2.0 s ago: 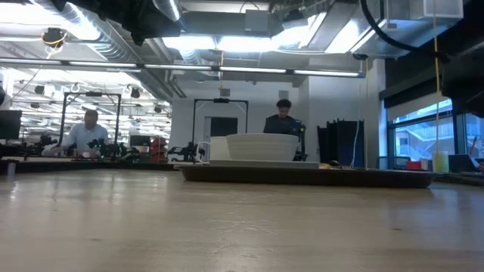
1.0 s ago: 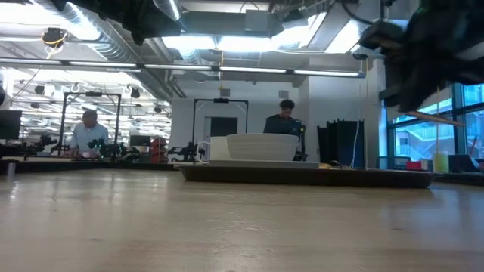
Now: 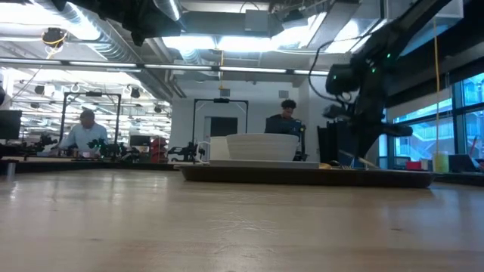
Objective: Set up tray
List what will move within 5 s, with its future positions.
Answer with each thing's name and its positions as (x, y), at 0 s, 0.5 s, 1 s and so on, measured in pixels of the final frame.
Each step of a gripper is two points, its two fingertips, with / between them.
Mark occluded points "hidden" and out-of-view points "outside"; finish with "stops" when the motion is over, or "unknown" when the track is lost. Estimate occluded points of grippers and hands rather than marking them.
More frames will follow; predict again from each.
robot's right gripper: (354, 158)/(355, 158) (344, 161)/(344, 161) (353, 167)/(353, 167) (353, 175)/(353, 175) (348, 175)/(351, 175) (353, 175)/(358, 175) (353, 175)/(358, 175) (352, 175)/(358, 175) (349, 175)/(354, 176) stops

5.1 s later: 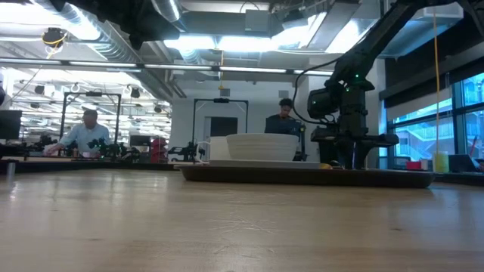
robot's left gripper: (179, 38)/(179, 35) (179, 37)/(179, 35) (179, 37)/(179, 35) (179, 37)/(179, 35) (179, 37)/(179, 35) (177, 41)/(177, 38) (162, 41)/(163, 38) (144, 62)/(146, 59) (137, 85)/(139, 83) (135, 95)/(137, 92) (135, 95)/(137, 93)
robot's right gripper: (348, 175)/(353, 176) (348, 175)/(353, 176) (348, 175)/(352, 175) (343, 174)/(359, 176) (333, 131)/(347, 136) (335, 16)/(339, 35) outside outside outside/(403, 9) outside/(398, 21) (415, 27)/(394, 47)

